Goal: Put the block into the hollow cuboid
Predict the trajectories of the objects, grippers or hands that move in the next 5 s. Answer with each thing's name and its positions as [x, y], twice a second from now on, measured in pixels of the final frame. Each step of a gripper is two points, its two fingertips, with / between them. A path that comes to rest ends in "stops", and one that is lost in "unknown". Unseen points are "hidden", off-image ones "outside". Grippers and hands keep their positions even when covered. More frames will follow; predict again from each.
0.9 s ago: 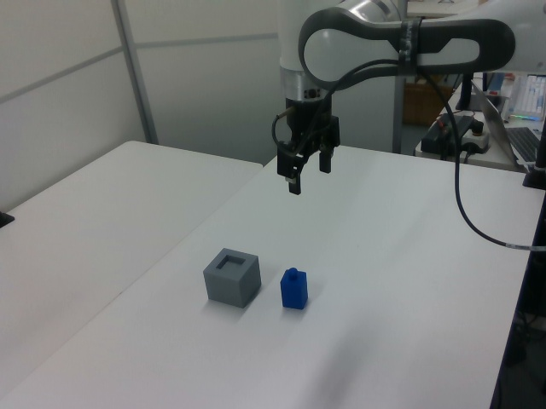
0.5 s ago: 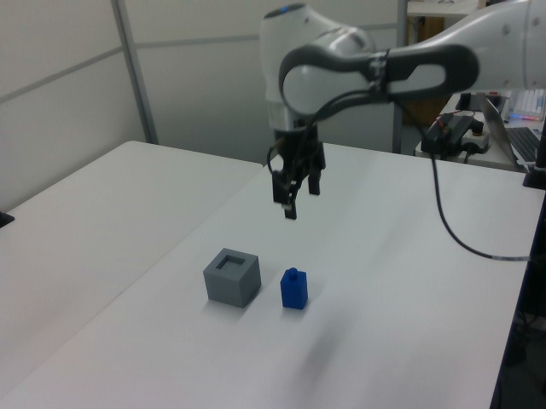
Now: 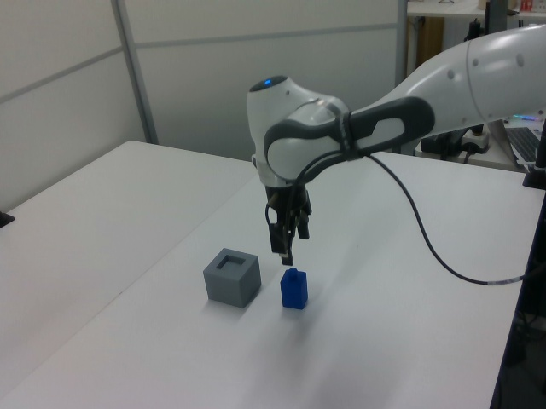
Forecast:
blue block: [294, 289] [294, 289] [294, 287] [283, 264] [259, 227] [241, 235] [233, 245] [232, 249] [232, 250] [234, 251] [233, 256]
gripper: [304, 240]/[289, 264] [305, 258]/[292, 284] [303, 273]/[294, 293] [294, 265]/[287, 279] [272, 214]/[260, 226] [250, 226]/[238, 237] [243, 238]/[231, 249] [242, 241]/[230, 252] [244, 239]/[232, 251] [245, 240]/[234, 252] [247, 243]/[234, 257]

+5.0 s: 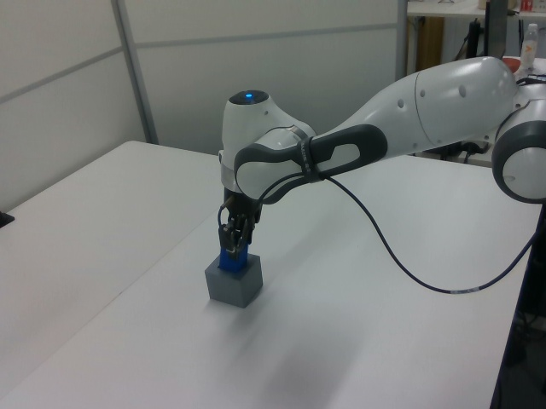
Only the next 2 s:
gripper: [247, 243]/[234, 257] [251, 224]/[230, 245] [282, 194]/[261, 215] [302, 173]/[281, 194] [303, 172]/[282, 193]

